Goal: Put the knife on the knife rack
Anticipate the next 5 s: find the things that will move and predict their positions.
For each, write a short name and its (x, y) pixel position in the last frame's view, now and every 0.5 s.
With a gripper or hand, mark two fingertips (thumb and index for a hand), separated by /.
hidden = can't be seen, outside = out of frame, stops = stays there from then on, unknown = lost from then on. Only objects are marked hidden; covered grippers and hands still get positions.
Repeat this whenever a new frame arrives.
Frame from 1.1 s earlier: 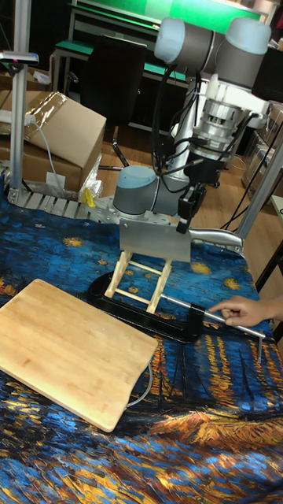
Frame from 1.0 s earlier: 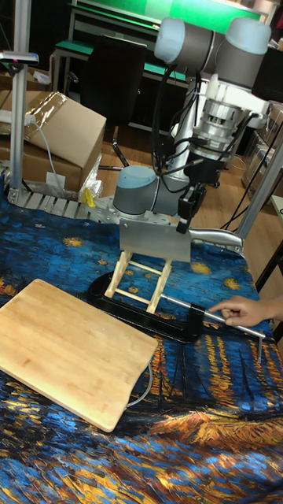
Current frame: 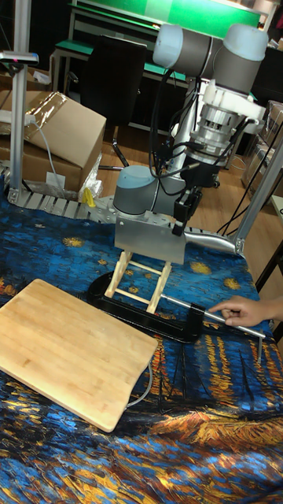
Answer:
steel cleaver knife: (165, 241) (166, 243) (166, 245) (166, 248) (166, 251) (164, 246) (163, 241) (161, 242) (158, 252) (160, 251) (163, 249)
black C-clamp with steel screw: (164, 315) (164, 315) (164, 316) (164, 316) (164, 317) (162, 319) (160, 321) stops
black two-finger robot gripper: (176, 235)/(177, 232) (177, 237)/(178, 234) (178, 239)/(179, 236) (177, 242)/(179, 239) (177, 244)/(178, 242) (176, 240)/(177, 238) (175, 236)/(176, 233) (173, 239)/(175, 236) (172, 252)/(174, 249) (174, 251)/(176, 249) (177, 251)/(179, 248)
human hand: (226, 322)/(209, 310) (226, 322)/(209, 310) (226, 323)/(209, 311) (226, 324)/(209, 312) (227, 326)/(209, 313) (228, 331)/(214, 324) (230, 336)/(218, 335) (231, 340)/(221, 341) stops

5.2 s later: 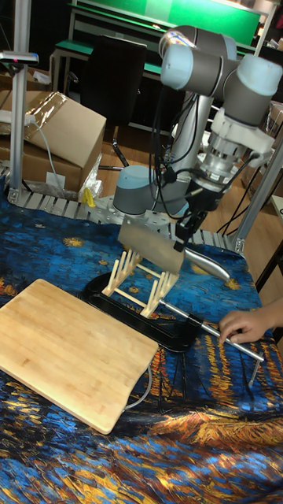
steel cleaver knife: (164, 249) (162, 260) (160, 272) (159, 274) (158, 277) (158, 279) (156, 275) (155, 272) (154, 270) stops
wooden peg knife rack: (143, 277) (143, 277) (143, 277) (143, 277) (143, 277) (143, 277) (141, 274) (138, 271) (138, 269) stops
black C-clamp with steel screw: (159, 322) (159, 322) (159, 322) (159, 322) (159, 322) (159, 322) (161, 317) (162, 311) (162, 309) stops
black two-finger robot gripper: (178, 251)/(180, 248) (175, 262)/(177, 260) (172, 274)/(174, 271) (172, 275)/(174, 273) (172, 277)/(174, 274) (171, 279)/(173, 275) (173, 247)/(167, 246) (174, 216)/(161, 216) (165, 215)/(156, 215) (155, 214)/(150, 213) (156, 215)/(147, 213)
human hand: (231, 340)/(221, 342) (231, 341)/(221, 342) (232, 341)/(221, 343) (232, 342)/(221, 344) (233, 343)/(222, 344) (233, 344)/(222, 345) (231, 331)/(223, 332) (229, 318)/(223, 320) (204, 355)/(190, 351) (178, 392)/(157, 382) (200, 410)/(179, 399)

